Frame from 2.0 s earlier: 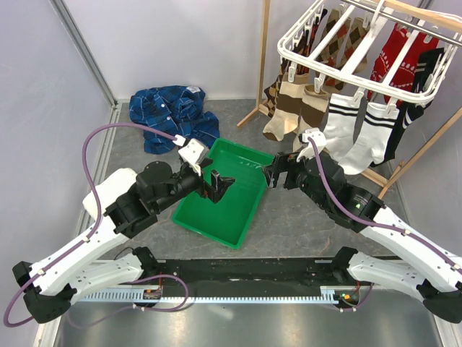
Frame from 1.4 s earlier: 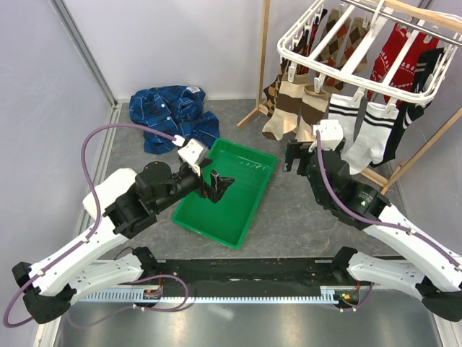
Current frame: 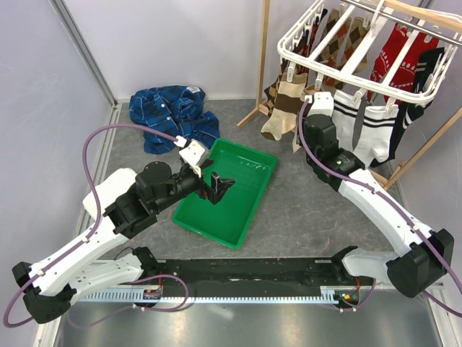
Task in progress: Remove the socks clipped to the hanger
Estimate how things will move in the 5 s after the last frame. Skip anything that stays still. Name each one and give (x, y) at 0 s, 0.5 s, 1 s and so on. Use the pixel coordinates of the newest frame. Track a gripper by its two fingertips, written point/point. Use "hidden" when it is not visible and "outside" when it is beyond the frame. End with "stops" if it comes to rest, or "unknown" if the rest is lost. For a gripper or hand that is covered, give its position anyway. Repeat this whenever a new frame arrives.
brown and beige striped sock: (306, 119) (303, 110) (301, 110) (300, 110) (294, 119) (288, 128) (283, 129) stops
robot's left gripper: (214, 161)/(234, 179) (228, 147)/(248, 165) (256, 130)/(275, 149) (277, 130)/(294, 151) (284, 144)/(284, 144) (282, 150)/(282, 150) (272, 149)/(272, 149) (266, 147)/(266, 147) stops
robot's right gripper: (304, 127)/(317, 127) (303, 124)/(303, 124) (289, 126)/(289, 126) (290, 126)/(290, 126) (291, 122)/(311, 122) (306, 86)/(329, 90) (303, 82)/(327, 89) (302, 77)/(325, 85) (301, 73)/(322, 83) (309, 74)/(320, 82) (315, 75)/(323, 81)

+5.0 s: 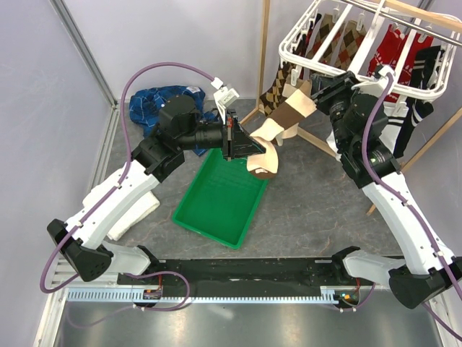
brown and beige striped sock: (280, 129) (272, 136) (242, 172) (231, 195) (232, 203) stops
robot's left gripper: (265, 149)/(265, 149) (263, 150)/(263, 150) (253, 156)/(253, 156) (232, 185)/(240, 186) (224, 154)/(243, 160) (205, 153)/(226, 161) (202, 148)/(223, 157) stops
robot's right gripper: (315, 75)/(323, 81) (320, 76)/(320, 76) (316, 78)/(323, 83) (307, 110)/(330, 116) (295, 123)/(318, 124) (273, 113)/(298, 117) (282, 107)/(300, 112) (295, 107)/(295, 107) (287, 109)/(305, 114) (271, 107)/(294, 115) (282, 107)/(297, 113)

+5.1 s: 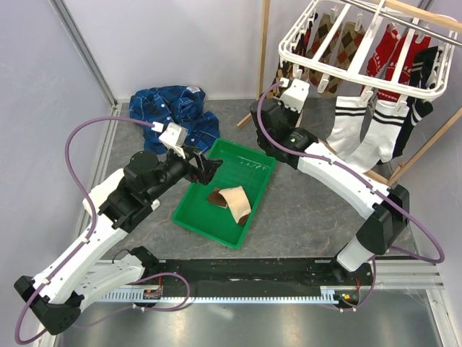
brown and beige striped sock: (291, 110) (292, 108) (290, 113) (287, 118) (276, 124) (269, 128) (267, 131) stops
robot's left gripper: (201, 149)/(221, 159) (211, 145)/(230, 157) (248, 136)/(264, 151) (272, 136)/(283, 146) (274, 144)/(274, 144) (266, 148)/(266, 148) (264, 153)/(264, 153) stops
robot's right gripper: (287, 109)/(295, 112) (296, 106)/(296, 106) (287, 110)/(287, 110) (281, 114)/(281, 114) (280, 110)/(292, 113) (300, 65)/(321, 73) (279, 74)/(304, 80) (275, 67)/(300, 75) (288, 64)/(309, 72) (285, 64)/(305, 71) (285, 65)/(303, 72)

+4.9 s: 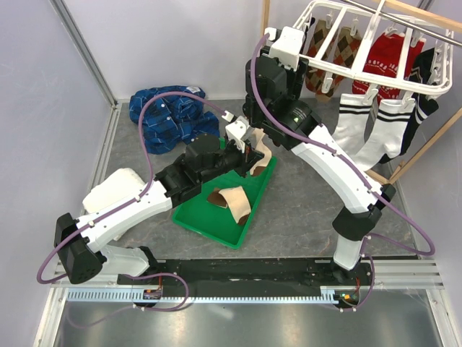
brown and beige striped sock: (265, 131) (264, 132) (247, 165) (237, 191) (236, 197) stops
white sock with black stripes: (348, 129) (346, 129) (344, 130) (343, 129) (342, 127) (342, 124) (344, 123) (347, 124) (349, 123) (350, 124) (333, 130)
white sock with black stripes: (384, 135) (382, 135) (381, 137) (378, 137) (374, 134) stops
robot's left gripper: (263, 154)/(263, 154) (263, 155)/(263, 155) (256, 155)/(256, 155) (238, 182)/(238, 182) (226, 189)/(242, 192) (224, 165)/(244, 172) (221, 159)/(241, 170) (218, 155)/(237, 167) (217, 155)/(236, 168) (224, 156)/(242, 170) (271, 138)/(287, 156)
robot's right gripper: (283, 65)/(303, 72) (297, 67)/(298, 68) (287, 72)/(297, 75) (268, 97)/(301, 97) (259, 147)/(286, 139) (268, 145)/(296, 138) (311, 111)/(346, 115) (324, 117)/(357, 123) (338, 126)/(349, 129) (336, 128)/(336, 128) (323, 129)/(323, 129)

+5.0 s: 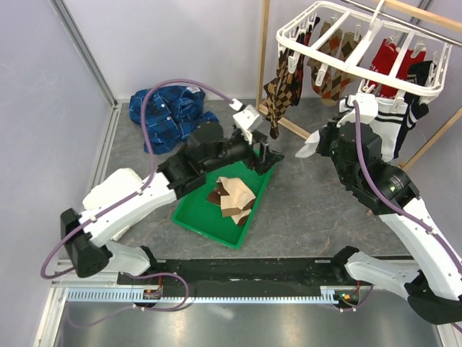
white sock with black stripes: (333, 131) (333, 127) (331, 129) (326, 129) (328, 132) (328, 135) (330, 134) (328, 136) (322, 139) (317, 140) (315, 138)
white sock with black stripes: (377, 133) (373, 134) (377, 134) (368, 137) stops
robot's left gripper: (268, 138)/(284, 156) (303, 139)/(315, 153) (313, 149)/(313, 149) (309, 154)/(309, 154) (312, 160)/(312, 160) (318, 168)/(318, 168) (322, 168)/(322, 168) (320, 171)/(320, 171) (309, 159)/(309, 159) (302, 160)/(302, 160) (298, 156)/(298, 156)
robot's right gripper: (324, 129)/(324, 129) (322, 129)/(322, 129) (323, 132)/(325, 132) (336, 125)/(354, 129) (359, 91)/(382, 99) (349, 85)/(374, 93) (354, 83)/(376, 92) (349, 83)/(374, 91) (322, 85)/(350, 87) (319, 86)/(347, 86) (337, 86)/(364, 90)

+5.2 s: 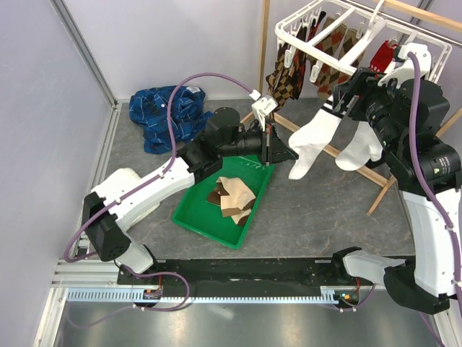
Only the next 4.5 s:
white sock with black stripes: (315, 137) (315, 137) (315, 139) (297, 153) (254, 174) (235, 185) (232, 187) stops
white sock with black stripes: (366, 137) (369, 140) (368, 138) (366, 139) (369, 138) (374, 135) (375, 133) (372, 135) stops
robot's left gripper: (298, 156)/(298, 156) (298, 157)/(298, 157) (299, 157)/(299, 157) (297, 158)/(297, 158) (250, 173)/(250, 173) (222, 188)/(234, 189) (225, 153)/(246, 161) (222, 163)/(241, 174) stops
robot's right gripper: (336, 87)/(363, 91) (335, 89)/(358, 96) (343, 80)/(357, 86) (350, 81)/(355, 83) (327, 110)/(356, 111) (326, 144)/(355, 143) (353, 144)/(386, 148) (362, 137)/(396, 144) (357, 143)/(379, 146) (364, 141)/(397, 148)

